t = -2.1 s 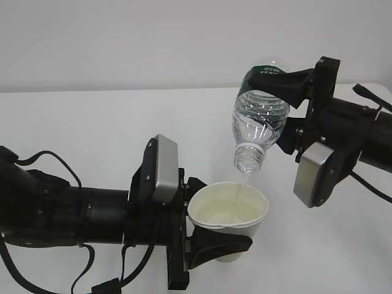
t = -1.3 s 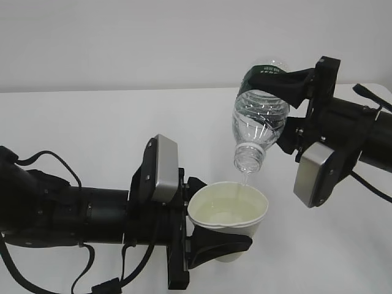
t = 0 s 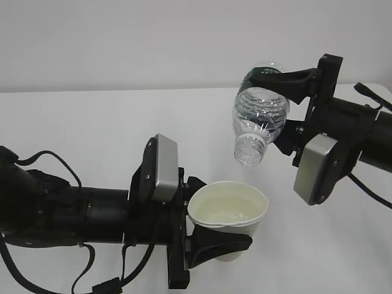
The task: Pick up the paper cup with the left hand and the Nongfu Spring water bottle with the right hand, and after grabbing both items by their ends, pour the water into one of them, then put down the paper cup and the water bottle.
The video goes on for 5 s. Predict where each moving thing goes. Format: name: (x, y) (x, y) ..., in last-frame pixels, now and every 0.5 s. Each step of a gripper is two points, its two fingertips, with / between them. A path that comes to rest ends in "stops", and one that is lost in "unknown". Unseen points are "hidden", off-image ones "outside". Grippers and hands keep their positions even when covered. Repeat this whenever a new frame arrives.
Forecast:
clear water bottle with green label: (261, 110) (262, 105) (264, 101) (266, 96) (270, 86) (273, 80) (275, 76) (279, 70) (299, 59) (327, 48) (358, 49)
robot's right gripper: (249, 114)/(253, 82) (247, 114)/(254, 81) (246, 115)/(255, 80) (248, 110)/(260, 75) (250, 104)/(266, 71) (249, 103)/(267, 72) (249, 101)/(267, 74) (250, 98)/(269, 73) (266, 77)/(290, 58) (299, 62)/(327, 50) (334, 60)/(365, 53)

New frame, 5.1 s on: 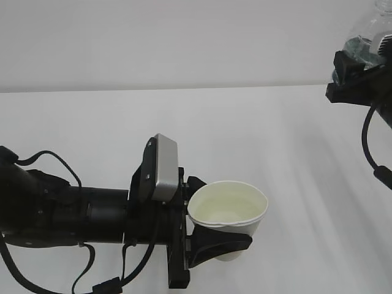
white paper cup: (228, 219) (228, 219) (228, 218) (226, 211) (221, 191) (213, 171) (202, 155) (177, 140) (140, 123) (103, 110) (69, 101)
clear water bottle with green label: (363, 49) (361, 64) (359, 74) (356, 78) (355, 80) stops
robot's left gripper: (241, 208)/(249, 238) (241, 208)/(249, 238) (241, 208)/(249, 238) (240, 203)/(248, 232) (233, 182)/(245, 206) (223, 162)/(237, 183) (210, 147)/(226, 165) (184, 131)/(200, 146) (145, 116)/(162, 127) (109, 106)/(126, 114) (69, 98)/(88, 104)
robot's right gripper: (338, 60)/(369, 54) (333, 80)/(363, 75) (331, 89)/(360, 85) (330, 90)/(359, 86) (330, 90)/(359, 87) (329, 94)/(358, 90) stops

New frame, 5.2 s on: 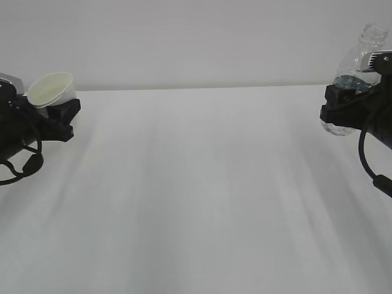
white paper cup: (55, 99) (37, 96) (25, 97) (24, 102) (23, 107) (35, 136) (35, 140) stops
robot's left gripper: (57, 97)/(77, 102) (35, 95)/(56, 97) (22, 96)/(43, 97) (20, 100)/(42, 101) (23, 108)/(44, 108) (33, 139)/(53, 139) (33, 138)/(55, 139) (25, 134)/(59, 135) (22, 148)/(55, 148) (14, 159)/(49, 160) (30, 157)/(63, 163)

